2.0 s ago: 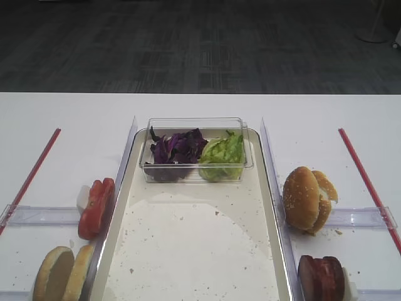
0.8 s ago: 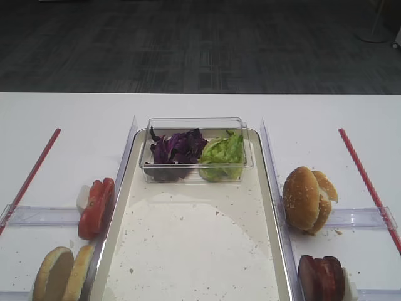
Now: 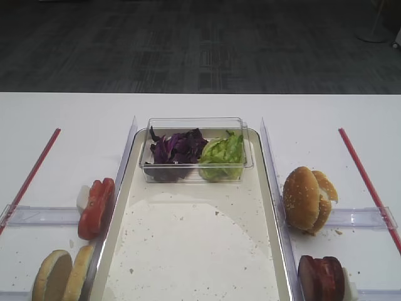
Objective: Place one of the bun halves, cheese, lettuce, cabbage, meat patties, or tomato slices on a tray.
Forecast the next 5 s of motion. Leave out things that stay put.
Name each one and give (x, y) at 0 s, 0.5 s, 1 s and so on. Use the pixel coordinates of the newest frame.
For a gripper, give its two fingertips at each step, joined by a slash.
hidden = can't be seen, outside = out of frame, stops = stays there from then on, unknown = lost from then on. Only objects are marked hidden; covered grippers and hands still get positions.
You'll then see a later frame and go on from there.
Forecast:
plain bun half with golden crust: (52, 282) (52, 282) (52, 282) (52, 282) (52, 282) (52, 282) (52, 282) (52, 282) (52, 282) (44, 284) (41, 285)
robot's left gripper: outside outside outside outside outside/(49, 268) (34, 289)/(96, 287) (53, 282)/(113, 282) (70, 268)/(126, 268) (72, 269)/(123, 273) (71, 275)/(119, 277) (71, 289)/(110, 290)

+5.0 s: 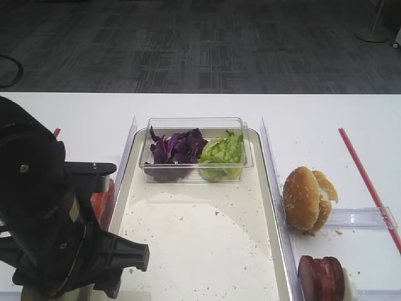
plain bun half with pale cut face: (78, 277) (76, 277) (76, 277) (79, 255) (82, 233) (78, 209) (93, 192) (144, 189) (181, 180) (200, 201) (200, 222)
plain bun half with golden crust: (41, 285) (50, 283) (50, 283) (52, 283) (54, 282) (54, 282) (54, 282) (54, 282) (54, 282) (54, 282) (65, 282)
robot's left gripper: (71, 289)/(110, 290) (81, 287)/(95, 288) (84, 288)/(88, 288) (87, 266)/(90, 267) (94, 220)/(98, 221) (80, 201)/(83, 201) (95, 187)/(99, 187) (150, 187)/(153, 187) (199, 171)/(202, 170) (210, 198)/(213, 197) (207, 225)/(210, 225)

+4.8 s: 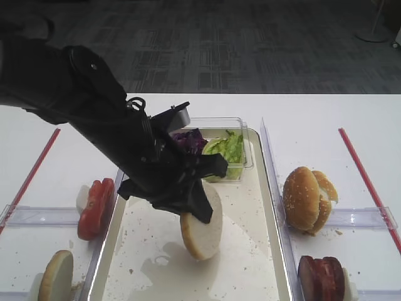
plain bun half with pale cut face: (201, 220) (198, 224) (198, 225) (200, 233) (202, 243) stops
plain bun half with golden crust: (56, 282) (78, 282) stops
robot's left gripper: (208, 219)/(210, 219) (203, 225)/(206, 224) (204, 225)/(206, 225) (186, 230)/(211, 226) (175, 232)/(206, 229) (178, 217)/(210, 213) (179, 184)/(213, 178) (151, 185)/(187, 183) (74, 192)/(110, 202) (42, 181)/(80, 187) outside/(9, 168)

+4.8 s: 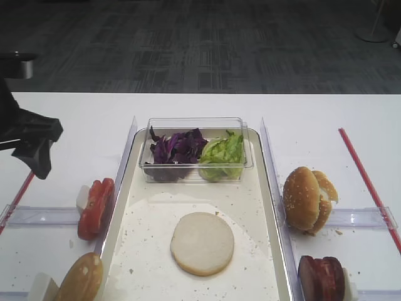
robot's left gripper: outside/(38, 172) outside outside outside outside stops

